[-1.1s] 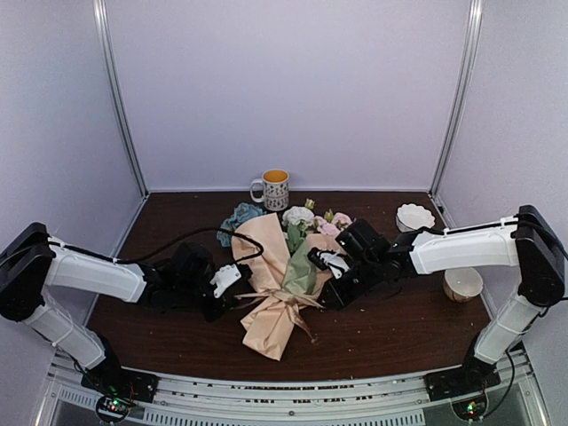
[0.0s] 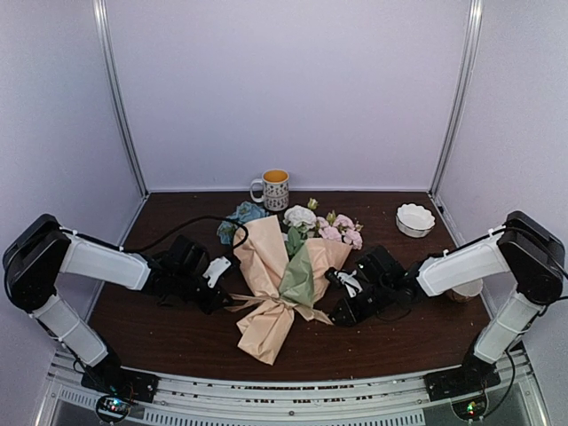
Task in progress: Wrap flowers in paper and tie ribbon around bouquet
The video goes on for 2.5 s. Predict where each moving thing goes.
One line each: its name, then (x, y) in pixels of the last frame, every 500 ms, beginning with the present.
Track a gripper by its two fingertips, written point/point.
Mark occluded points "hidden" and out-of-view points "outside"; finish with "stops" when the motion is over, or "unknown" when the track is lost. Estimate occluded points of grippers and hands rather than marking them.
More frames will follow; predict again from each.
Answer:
peach ribbon: (280, 304) (287, 304) (302, 298) stops
robot's left gripper: (230, 301)/(231, 301) (252, 303)/(252, 303) (269, 302)/(271, 305) (239, 292)/(248, 309) (164, 233)/(193, 238) (111, 237)/(143, 231)
robot's right gripper: (330, 321)/(330, 321) (324, 302)/(324, 302) (343, 286)/(352, 285) (353, 271)/(365, 269) (422, 214)/(450, 222) (445, 222)/(473, 236)

